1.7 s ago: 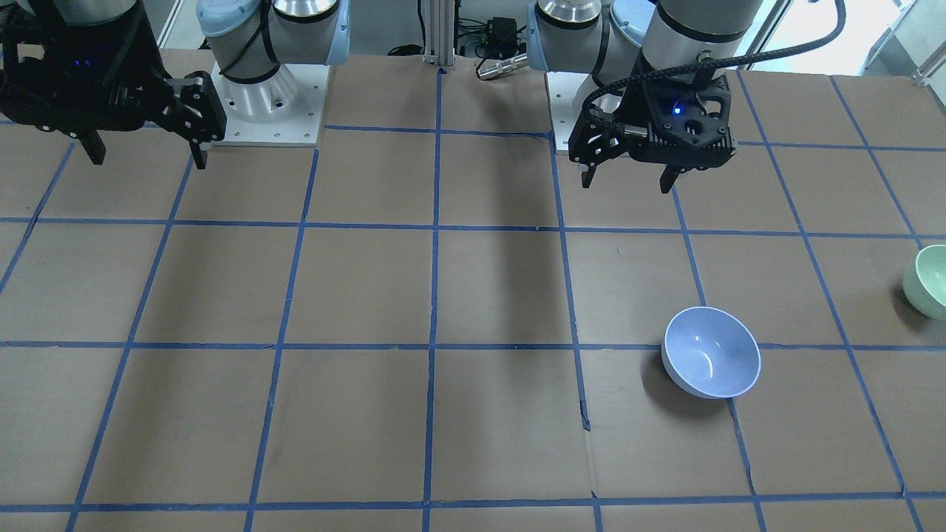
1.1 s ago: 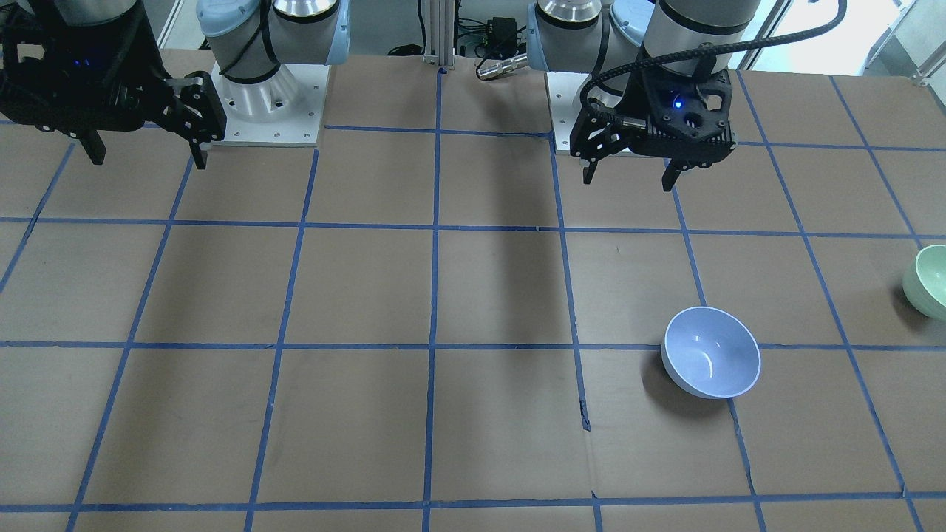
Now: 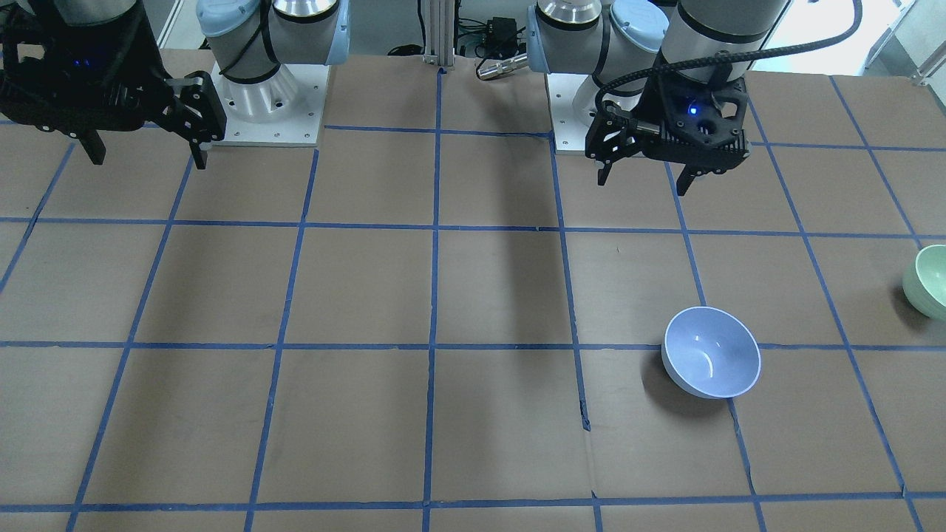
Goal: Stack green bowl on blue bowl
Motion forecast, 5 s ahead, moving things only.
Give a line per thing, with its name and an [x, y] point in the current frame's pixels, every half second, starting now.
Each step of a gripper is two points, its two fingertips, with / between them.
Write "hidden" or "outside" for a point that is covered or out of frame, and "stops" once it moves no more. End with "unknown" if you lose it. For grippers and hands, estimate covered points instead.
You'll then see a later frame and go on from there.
robot's left gripper: [675, 192]/[603, 183] [750, 203]/[680, 190] [852, 222]/[788, 195] [926, 237]/[868, 201] outside/[914, 201] outside/[928, 208] outside/[943, 218] outside/[930, 224] [940, 266]/[921, 227] [936, 264]/[919, 231] [929, 258]/[920, 240]

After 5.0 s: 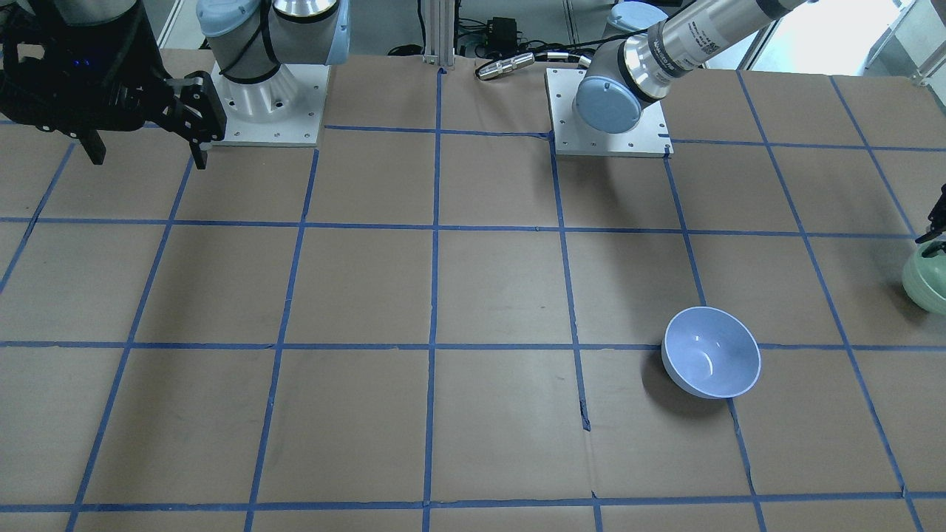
green bowl: [945, 279] [945, 278] [945, 276] [945, 276] [945, 275] [944, 275] [936, 281] [868, 292] [789, 303] [760, 322] [738, 342]
robot's left gripper: [928, 257]/[921, 242] [926, 250]/[925, 247] [929, 250]/[927, 247] [929, 249]/[928, 247] [936, 248]/[934, 245] [945, 245]/[943, 242] [921, 251]/[919, 248] [852, 257]/[850, 255] [764, 264]/[763, 261] [722, 290]/[721, 288] [716, 304]/[715, 302]

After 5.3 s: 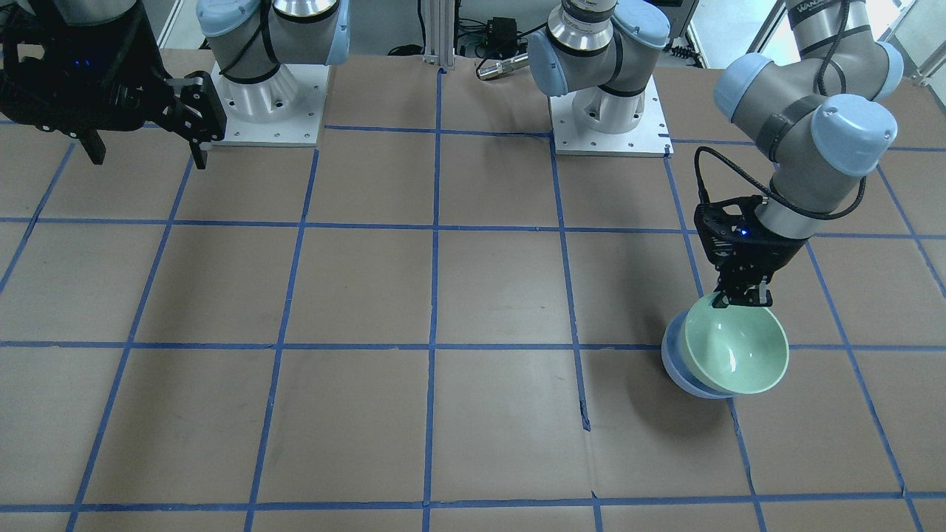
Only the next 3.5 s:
green bowl: [733, 346] [722, 348] [714, 349] stops
robot's left gripper: [716, 306]/[715, 302] [728, 315]/[711, 281] [719, 300]/[683, 251] [708, 271]/[658, 224] [672, 238]/[612, 201] [674, 211]/[606, 193] [658, 196]/[590, 190] [667, 191]/[596, 186]

